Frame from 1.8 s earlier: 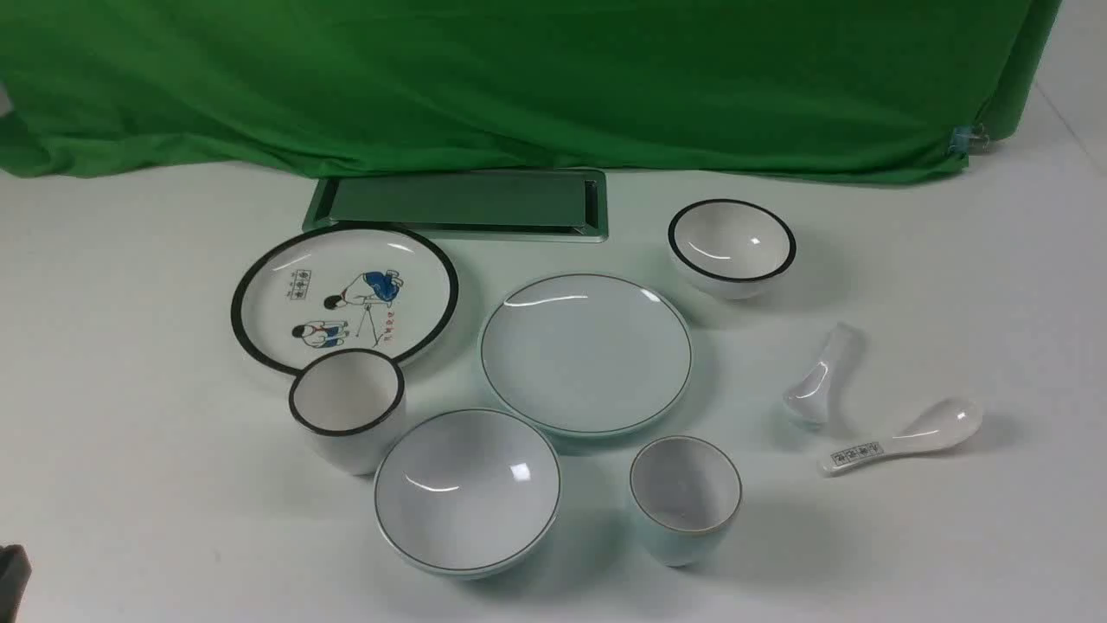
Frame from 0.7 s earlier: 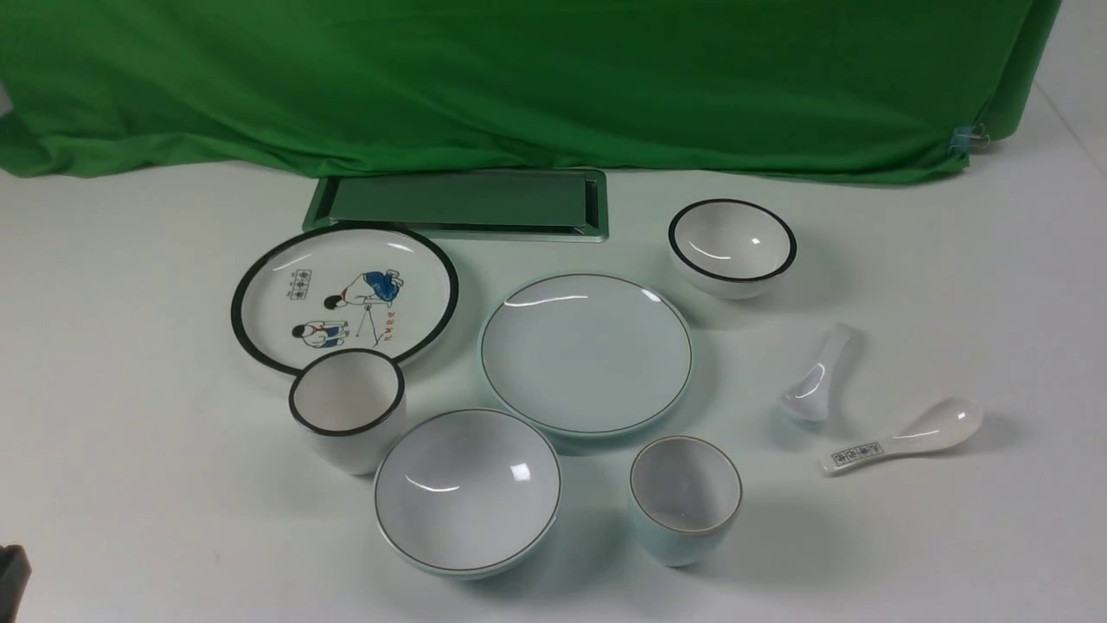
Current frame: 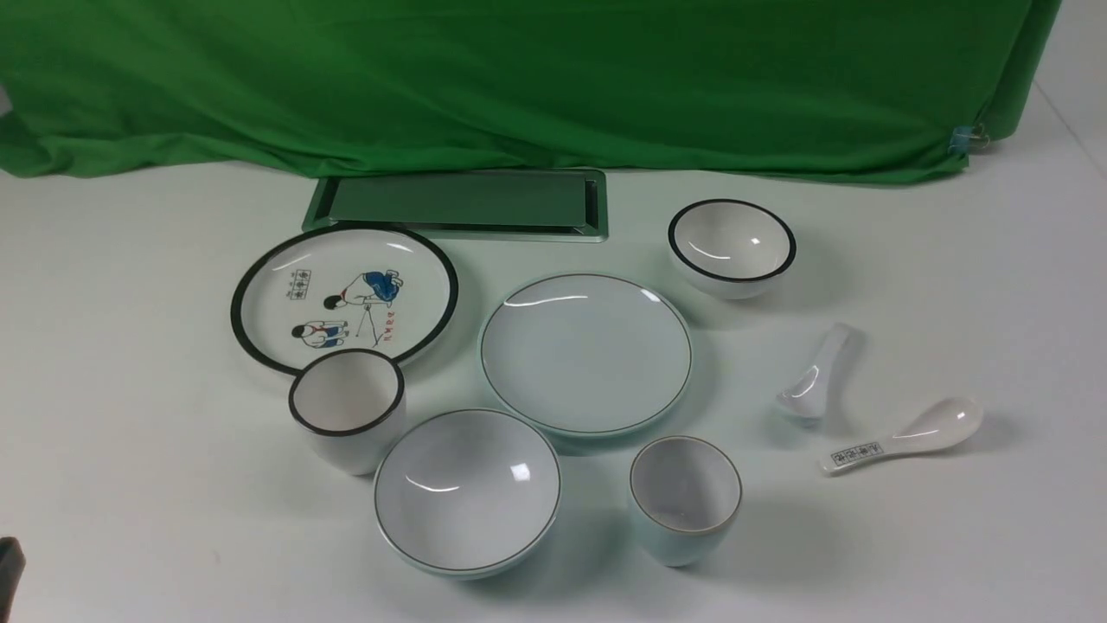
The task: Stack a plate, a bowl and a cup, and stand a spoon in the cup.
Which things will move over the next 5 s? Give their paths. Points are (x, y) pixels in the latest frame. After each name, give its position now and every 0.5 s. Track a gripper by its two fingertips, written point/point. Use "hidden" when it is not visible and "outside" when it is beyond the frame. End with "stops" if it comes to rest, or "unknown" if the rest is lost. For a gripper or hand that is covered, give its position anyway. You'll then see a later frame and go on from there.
pale blue bowl: (467, 495) (467, 495) (467, 495) (467, 495) (467, 495) (467, 495) (452, 502) (495, 438) (553, 356) (588, 326) (586, 335)
robot's left gripper: outside outside outside outside (109, 438)/(111, 438) (324, 478)/(363, 492) (367, 510)/(423, 520) (395, 493)/(399, 494) (502, 280)/(506, 281) (538, 315)/(542, 316) (495, 245)/(527, 256)
robot's right gripper: outside outside outside outside outside (981, 509)/(983, 507) (955, 495)/(958, 492) (945, 470)/(950, 465) (914, 404)/(919, 399) (886, 414)/(893, 408) (781, 417)/(821, 372)

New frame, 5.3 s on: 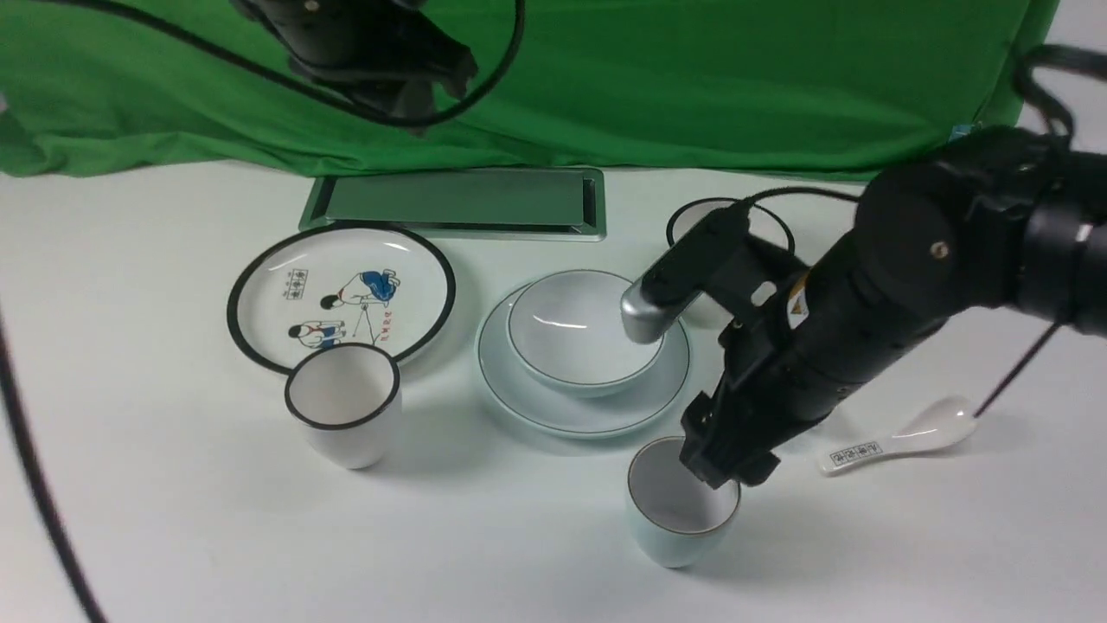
pale blue cup: (685, 500) (681, 493) (607, 303) (590, 322) (567, 328) (564, 315) (567, 322) stops
pale blue spoon: (816, 379) (816, 379) (816, 379) (816, 379) (816, 379) (811, 379) (836, 352) (882, 306) (879, 324) (848, 350) (848, 360)
robot's left gripper: (395, 110)/(423, 122) (300, 302)/(304, 305) (303, 311)/(308, 314) (304, 309)/(309, 312) (304, 309)/(309, 311) (306, 303)/(311, 305) (306, 300)/(311, 303) (306, 298)/(311, 301) (307, 294)/(312, 297) (331, 328)/(335, 330) (426, 300)/(430, 302)
robot's right gripper: (694, 457)/(737, 401) (690, 464)/(696, 456) (623, 279)/(631, 272) (614, 303)/(629, 290) (731, 279)/(783, 232) (827, 317)/(890, 307) (802, 347)/(844, 345) (836, 256)/(855, 252) (844, 249)/(863, 243) (810, 304)/(828, 301) (811, 311)/(829, 307)

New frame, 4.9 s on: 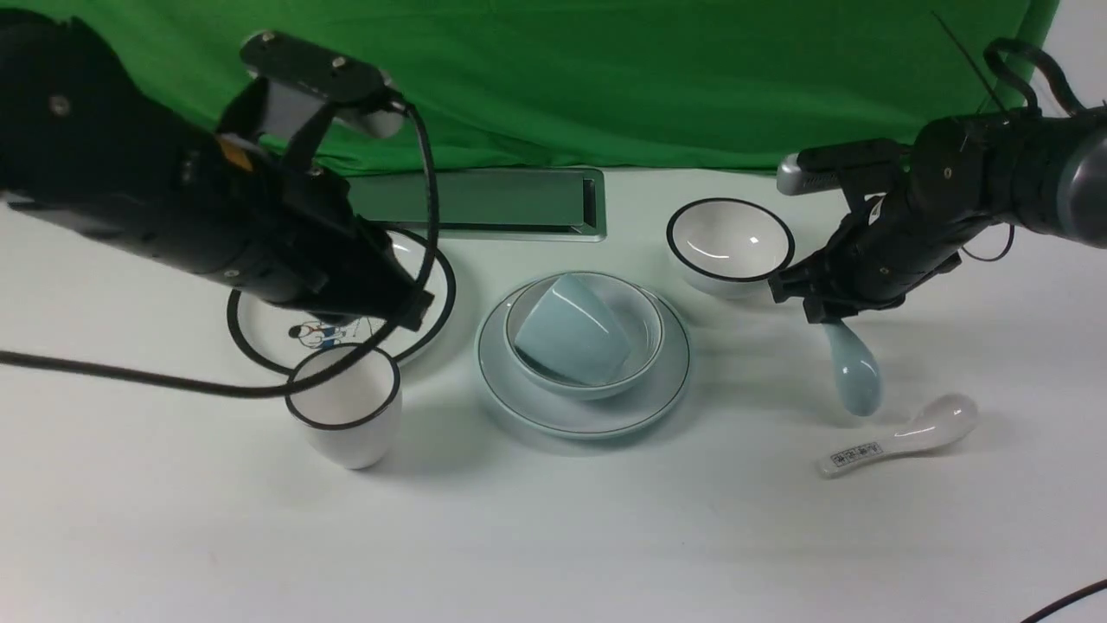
pale blue cup: (573, 329) (576, 327) (580, 324) (581, 325) (554, 285) (558, 298) (577, 309) (601, 312) (593, 314) stops
robot's left gripper: (403, 294)/(407, 296) (458, 325)/(462, 327) (511, 298)/(515, 300) (541, 282)/(588, 300) (598, 320)/(601, 321) (598, 318)/(600, 321) (612, 342)/(615, 345) (616, 302)/(645, 330) (588, 271)/(628, 306) (576, 257)/(615, 287) (532, 4)/(537, 8)
robot's right gripper: (812, 311)/(830, 308) (808, 319)/(826, 316) (808, 320)/(826, 316) (808, 322)/(827, 317) (809, 328)/(829, 322) stops

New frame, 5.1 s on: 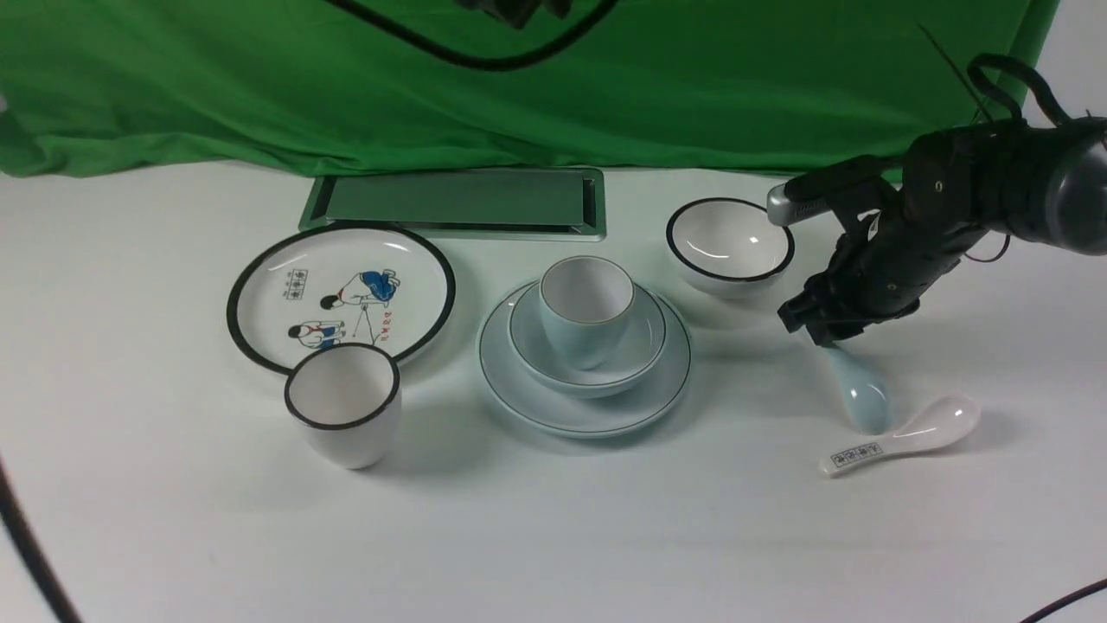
pale blue spoon: (853, 379) (871, 377) (867, 377) (915, 233) (711, 105) (566, 208) (576, 253) stops
white spoon with printed handle: (906, 436) (908, 438) (915, 443) (930, 459) stops
robot's left gripper: (518, 7)/(520, 8) (456, 190)/(456, 190) (460, 178)/(461, 178) (419, 220)/(420, 221) (341, 284)/(341, 285) (329, 289)/(329, 289) (341, 320)/(341, 320) (149, 408)/(150, 408) outside stops
robot's right gripper: (814, 334)/(845, 321) (839, 346)/(880, 328) (834, 363)/(855, 354) (890, 215)/(916, 206) (657, 90)/(687, 79) (544, 208)/(568, 194) (560, 235)/(593, 216) (709, 43)/(712, 41) (1098, 158)/(1101, 156) outside outside

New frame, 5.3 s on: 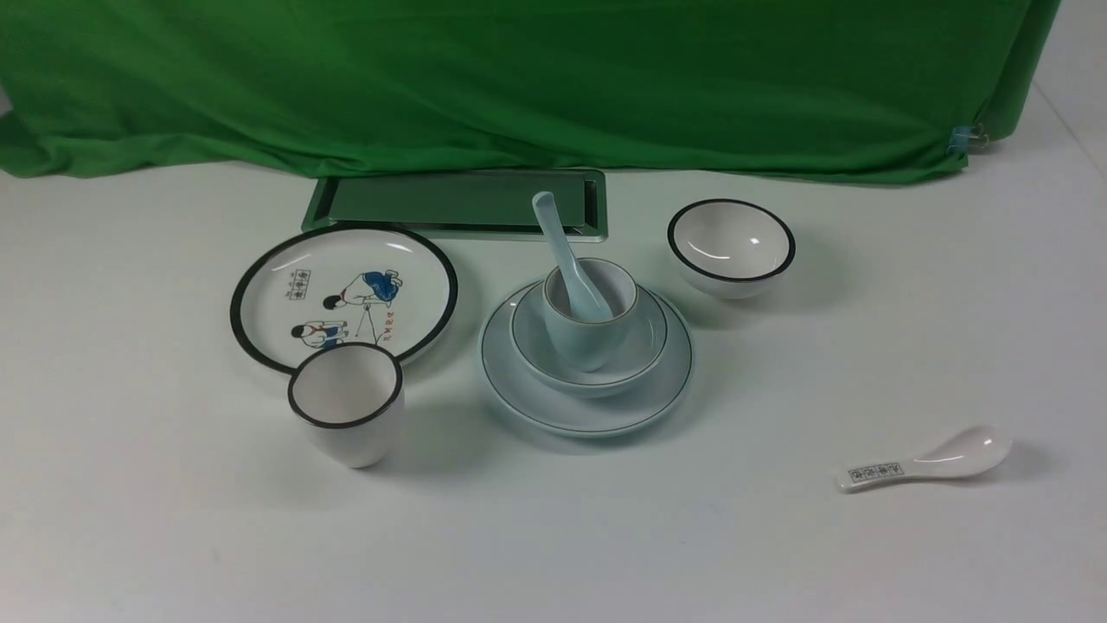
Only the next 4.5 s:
robot's left gripper: outside outside outside outside outside outside (26, 567)/(28, 567) (15, 565)/(17, 565) stops

